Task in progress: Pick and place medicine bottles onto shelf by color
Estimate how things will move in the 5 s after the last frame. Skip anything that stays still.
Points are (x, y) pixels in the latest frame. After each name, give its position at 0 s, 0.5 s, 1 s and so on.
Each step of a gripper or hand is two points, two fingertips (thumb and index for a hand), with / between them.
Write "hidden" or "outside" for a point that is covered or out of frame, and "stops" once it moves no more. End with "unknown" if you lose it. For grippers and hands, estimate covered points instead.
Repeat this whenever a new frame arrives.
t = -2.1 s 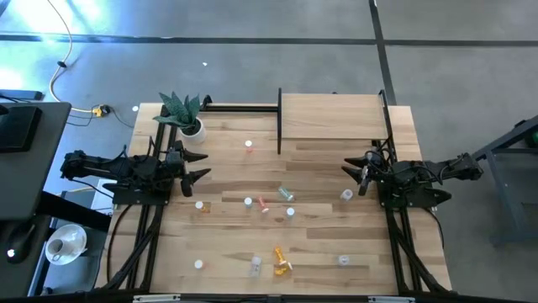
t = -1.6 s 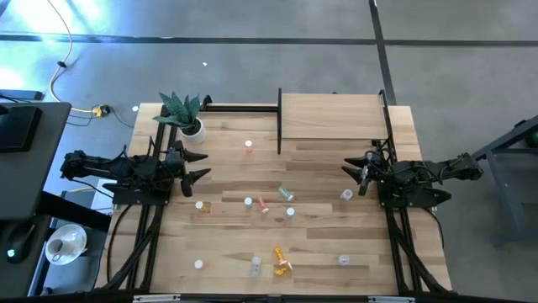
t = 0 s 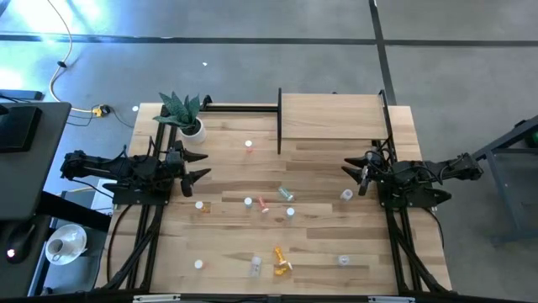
robot's left gripper: (208, 157)/(211, 169) (208, 157)/(211, 170) (208, 157)/(211, 169) (208, 157)/(211, 169) (208, 154)/(211, 167) (212, 142)/(217, 156) (236, 142)/(241, 154) (247, 134)/(254, 145) (246, 136)/(254, 144) stops

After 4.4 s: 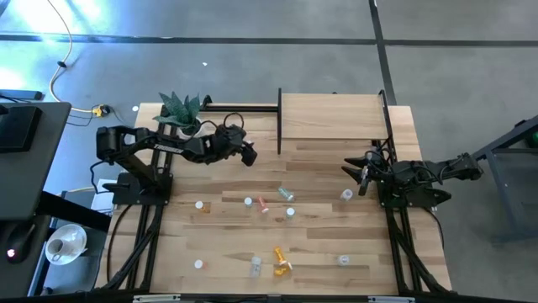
pink medicine bottle with white cap: hidden hidden hidden (248, 145) (261, 118) (274, 92) (287, 93) (293, 100) (293, 102) hidden hidden
human hand: outside outside outside outside outside outside (249, 288)/(244, 281) (258, 284)/(254, 277) (259, 284)/(255, 278) (258, 281)/(253, 275) (256, 279)/(251, 271)
robot's left gripper: (243, 136)/(252, 144) (244, 139)/(253, 146) (245, 140)/(251, 145) (246, 141)/(250, 144) (259, 112)/(263, 116) (273, 86)/(277, 91) (289, 89)/(292, 94) (292, 98)/(295, 104) (294, 103)/(296, 108) (291, 98)/(293, 103) (291, 98)/(295, 105)

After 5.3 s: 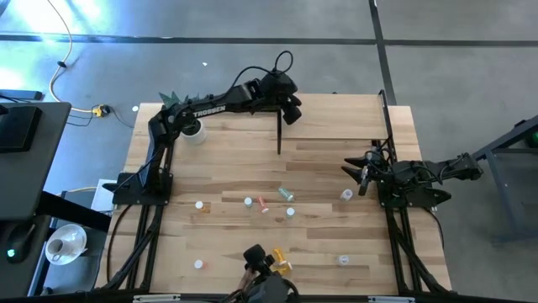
robot's left gripper: (290, 92)/(295, 100) (275, 78)/(281, 87) (267, 117)/(271, 127) (262, 143)/(264, 153) (256, 148)/(258, 158) stops
robot's right gripper: (341, 167)/(344, 160) (341, 167)/(344, 160) (341, 167)/(344, 160) (341, 167)/(344, 160) (341, 166)/(344, 160) (343, 164)/(344, 157) (337, 174)/(336, 161) (309, 195)/(308, 182) (296, 214)/(294, 201) (289, 218)/(287, 206) (289, 220)/(287, 209)

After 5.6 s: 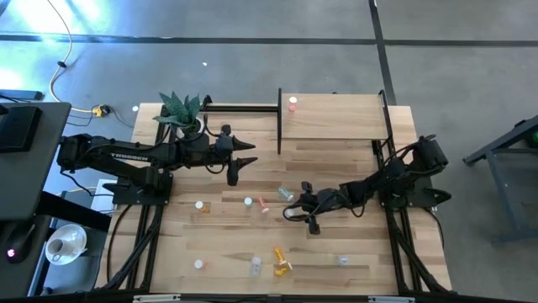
green medicine bottle with white cap: (290, 213) (289, 211) (295, 176) (335, 102) (329, 92) (317, 101) (316, 105) stops
robot's left gripper: (256, 147)/(258, 158) (255, 147)/(258, 158) (255, 147)/(258, 158) (255, 147)/(258, 158) (255, 148)/(257, 159) (255, 148)/(257, 159) (255, 148)/(257, 159) (255, 148)/(257, 159) (255, 148)/(257, 159) (254, 151)/(256, 161) (252, 165)/(253, 176)
robot's right gripper: (289, 217)/(288, 209) (288, 215)/(287, 210) (296, 176)/(297, 169) (334, 102)/(339, 98) (323, 90)/(328, 87) (311, 101)/(315, 99) (314, 104)/(318, 102) (313, 105)/(319, 101) (317, 99)/(324, 95) (318, 142)/(321, 136) (309, 179)/(310, 171)

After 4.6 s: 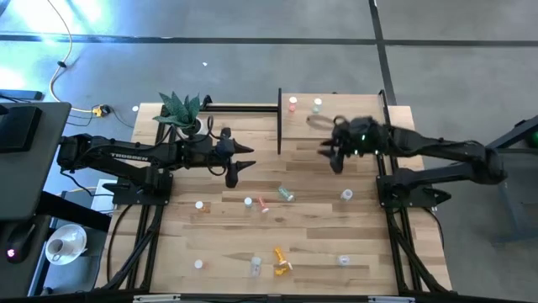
robot's left gripper: (254, 151)/(256, 162) (251, 169)/(252, 180) (241, 198)/(241, 208) (230, 195)/(230, 207) (209, 193)/(213, 203) (202, 206)/(207, 214) (194, 213)/(202, 220) (196, 210)/(204, 216) (194, 206)/(202, 211) (196, 203)/(204, 209) (198, 204)/(204, 208)
robot's right gripper: (317, 154)/(319, 148) (308, 183)/(309, 174) (309, 186)/(309, 178) stops

